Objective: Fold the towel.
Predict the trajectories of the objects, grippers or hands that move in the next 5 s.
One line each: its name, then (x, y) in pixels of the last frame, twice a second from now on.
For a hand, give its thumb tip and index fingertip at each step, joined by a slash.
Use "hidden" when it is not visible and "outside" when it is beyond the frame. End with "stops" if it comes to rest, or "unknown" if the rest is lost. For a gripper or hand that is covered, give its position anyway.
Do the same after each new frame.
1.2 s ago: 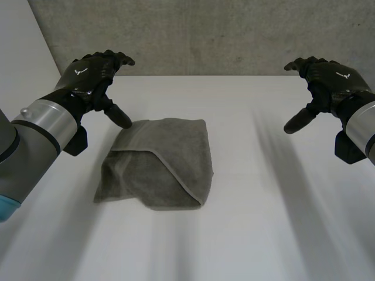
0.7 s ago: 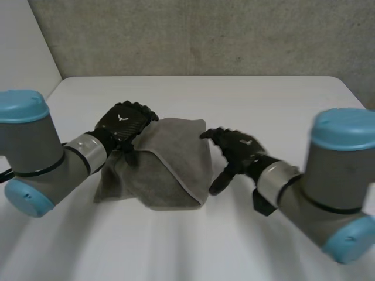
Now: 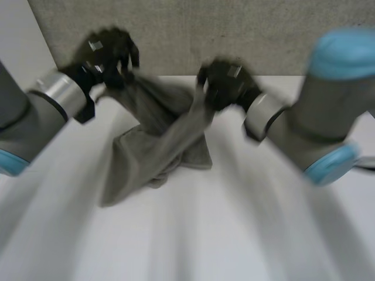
gray towel: (158, 135) (161, 146) (154, 150) (134, 146) (135, 146) (135, 146) (135, 146) (152, 152) (180, 161) (186, 38) (185, 129)
left robot hand: (124, 85)/(137, 66) (111, 108)/(121, 91) (88, 119)/(95, 104) (50, 114)/(55, 99) (53, 116)/(58, 102) (54, 115)/(59, 101) (55, 116)/(60, 102) (59, 111)/(65, 97) (66, 102)/(74, 88) outside (102, 128)/(105, 114)
right robot hand: (208, 104)/(200, 85) (230, 158)/(214, 116) (238, 191)/(220, 139) (226, 192)/(216, 150) (218, 166)/(213, 154) (230, 174)/(223, 156) (227, 174)/(221, 157) (249, 158)/(240, 144) (285, 138)/(272, 124) outside (278, 142)/(266, 129)

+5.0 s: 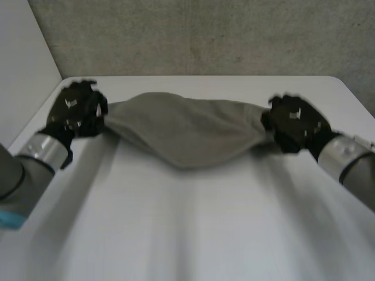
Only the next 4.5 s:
gray towel: (185, 129) (202, 150) (191, 152) (191, 151) (191, 151) (191, 151) (190, 151) (193, 154) (199, 158) (202, 161)
left robot hand: (102, 128)/(105, 114) (74, 141)/(77, 134) (97, 126)/(100, 118) (98, 136)/(101, 114) (98, 145)/(102, 109) (99, 153)/(103, 106) (102, 155)/(105, 106) (103, 156)/(107, 107) stops
right robot hand: (278, 142)/(266, 129) (317, 141)/(306, 133) (287, 128)/(275, 118) (291, 146)/(276, 123) (295, 164)/(277, 128) (298, 178)/(279, 135) (294, 172)/(284, 154) (253, 171)/(245, 161) (188, 172)/(177, 162) (148, 172)/(137, 162)

